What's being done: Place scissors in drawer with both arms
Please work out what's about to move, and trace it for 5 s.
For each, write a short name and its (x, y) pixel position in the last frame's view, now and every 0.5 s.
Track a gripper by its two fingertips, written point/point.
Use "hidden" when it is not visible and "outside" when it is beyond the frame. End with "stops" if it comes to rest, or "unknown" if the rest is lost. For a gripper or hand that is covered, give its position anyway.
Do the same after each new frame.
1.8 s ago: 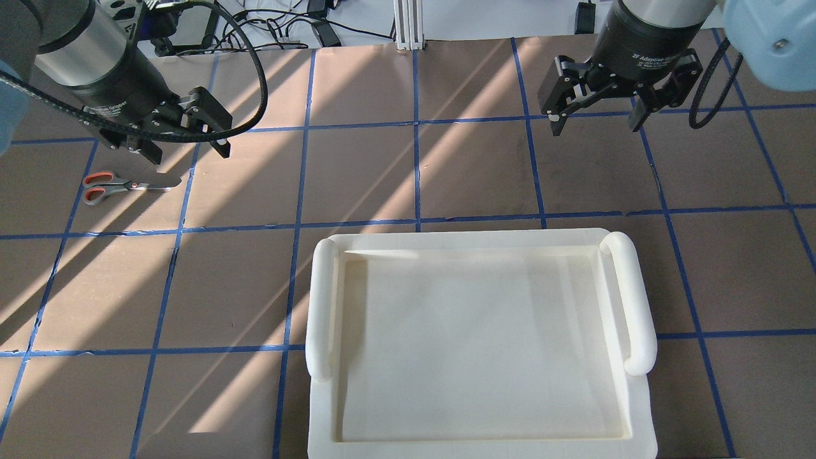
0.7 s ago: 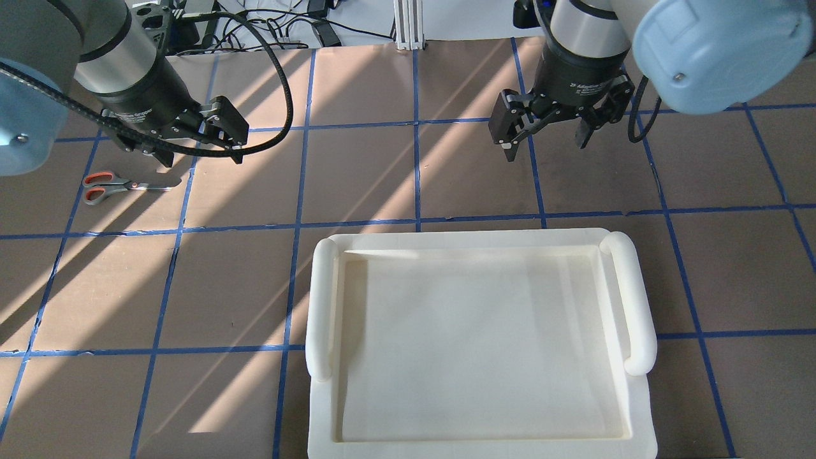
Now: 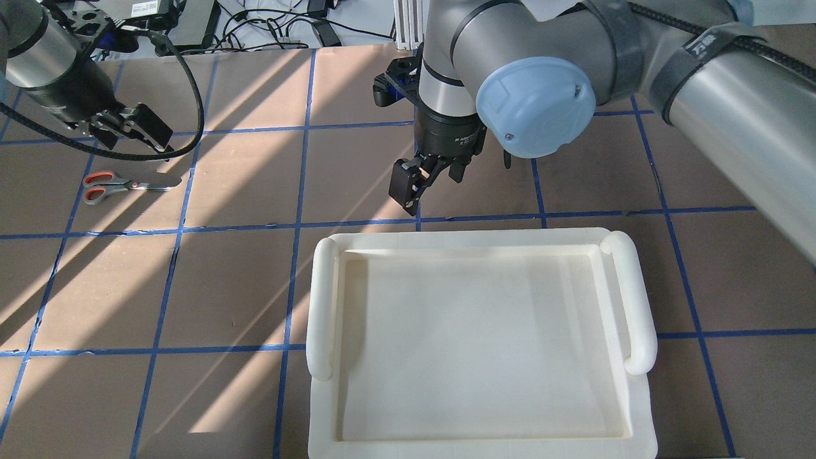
orange-handled scissors: (125, 187) (125, 187) (125, 187) (125, 187) (125, 187) (125, 187) (125, 187) (125, 187) (124, 183) (124, 178) (135, 165)
wooden drawer with white handle: hidden hidden hidden hidden hidden hidden hidden hidden (453, 273) (450, 248) (454, 226)
robot's left gripper: (119, 145)/(170, 156) (102, 149)/(135, 174) (91, 155)/(105, 188) (97, 155)/(101, 193) (107, 159)/(106, 195) (119, 160)/(117, 196) (127, 166)/(123, 198) (129, 168)/(125, 198) (130, 172)/(127, 193) (129, 172)/(127, 186) (140, 159)/(138, 173)
robot's right gripper: (412, 211)/(454, 181) (429, 226)/(443, 186) (455, 235)/(449, 197) (455, 232)/(448, 197) (462, 243)/(455, 213) (461, 256)/(453, 226) (455, 258)/(449, 230) (454, 258)/(449, 234) (450, 240)/(447, 224) (447, 208)/(444, 193) (450, 185)/(446, 170)

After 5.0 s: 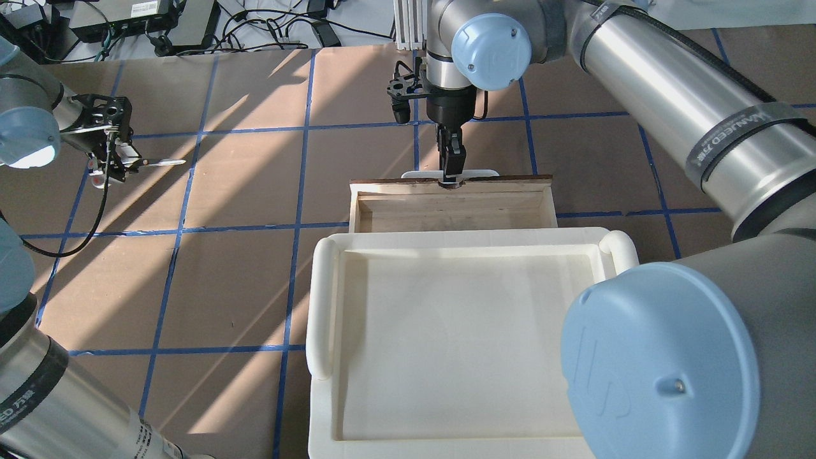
orange-handled scissors: (135, 164) (160, 150) (177, 142) (199, 141) (230, 144) (284, 153) (350, 175) (396, 197) (410, 212) (413, 219) (412, 223)
wooden drawer with white handle: (454, 224) (453, 216) (453, 211) stops
robot's left gripper: (142, 158)/(139, 172) (169, 142)/(167, 157) (183, 139)/(181, 154) (204, 135)/(202, 151) (236, 138)/(234, 154) (288, 147)/(286, 164) (358, 168)/(356, 186) (401, 190)/(398, 209) (414, 206)/(411, 224) (419, 210)/(415, 230) (410, 171)/(407, 219)
robot's right gripper: (450, 184)/(446, 169) (447, 173)/(444, 159) (448, 168)/(444, 154) (446, 161)/(443, 146) (455, 145)/(452, 108) (509, 163)/(522, 121) (533, 194)/(572, 156) (535, 184)/(599, 169) (534, 136)/(602, 130) (538, 120)/(608, 121) (537, 121)/(608, 124)

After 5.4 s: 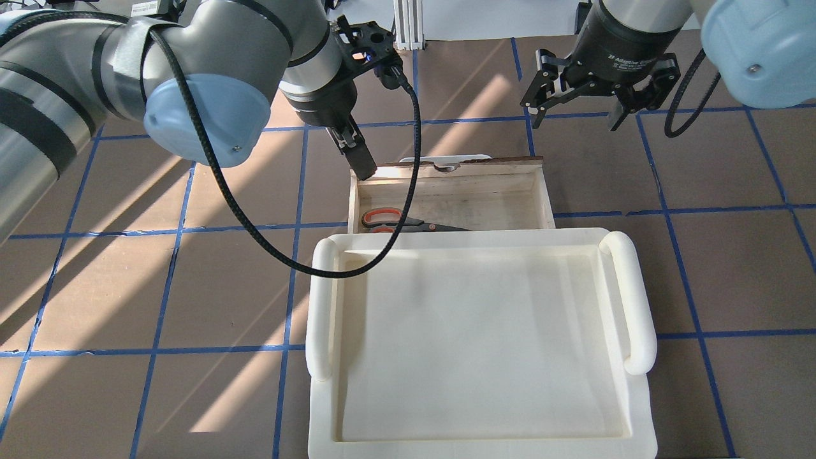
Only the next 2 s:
robot's left gripper: (347, 132)/(371, 177) (247, 108)/(301, 123) (186, 117)/(247, 121) (174, 134)/(236, 136) (166, 137)/(230, 137)

